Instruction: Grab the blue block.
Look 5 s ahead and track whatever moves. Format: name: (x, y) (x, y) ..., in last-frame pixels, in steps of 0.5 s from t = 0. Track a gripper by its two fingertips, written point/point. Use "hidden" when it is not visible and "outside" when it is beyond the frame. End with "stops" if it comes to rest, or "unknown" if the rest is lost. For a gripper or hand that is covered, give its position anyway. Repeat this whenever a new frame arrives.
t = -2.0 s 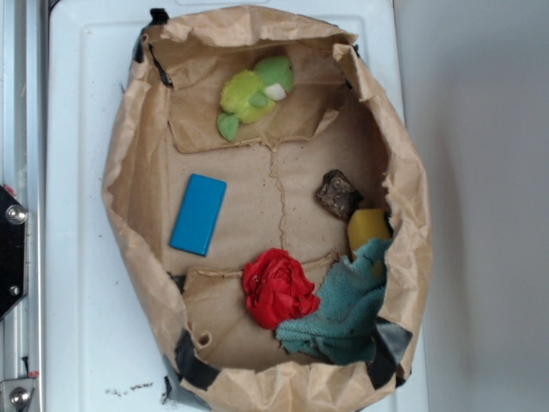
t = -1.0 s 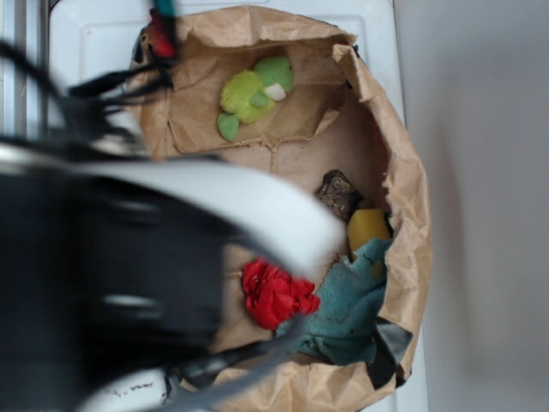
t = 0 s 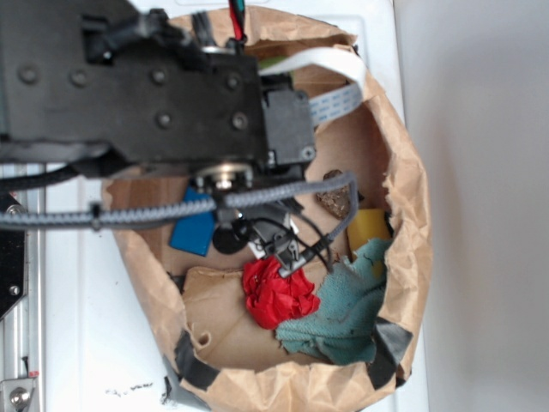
black robot gripper: (223, 154)/(270, 236) (209, 158)/(258, 236) (194, 162)/(245, 236) (187, 164)/(238, 236) (184, 165)/(234, 236) (182, 167)/(230, 236) (189, 170)/(238, 239) (197, 174)/(246, 240) (194, 176)/(241, 241) (186, 176)/(232, 244) (185, 176)/(229, 243)

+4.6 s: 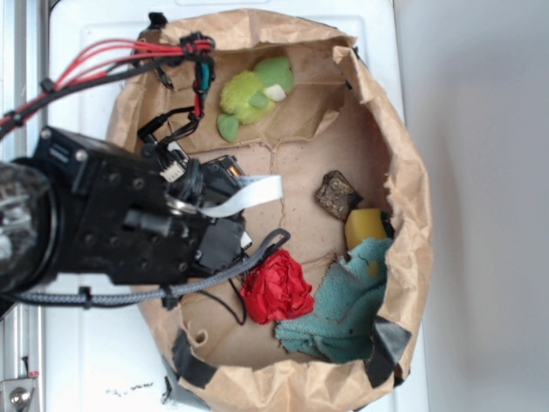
black robot gripper: (184, 176)/(230, 245) (185, 176)/(229, 243) (186, 176)/(228, 242) (192, 177)/(230, 244) (219, 185)/(244, 262) (251, 138)/(259, 230) (249, 120)/(259, 215) (227, 145)/(248, 245) (217, 157)/(244, 255) (219, 163)/(244, 259) (205, 164)/(228, 261)

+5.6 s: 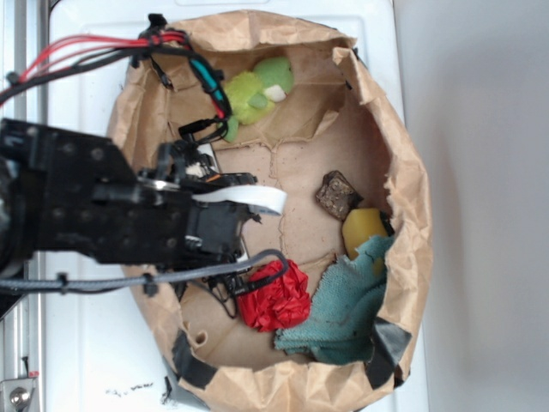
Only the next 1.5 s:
black robot gripper: (203, 165)/(223, 257) (208, 179)/(225, 251) (204, 177)/(218, 247) (227, 170)/(237, 241)

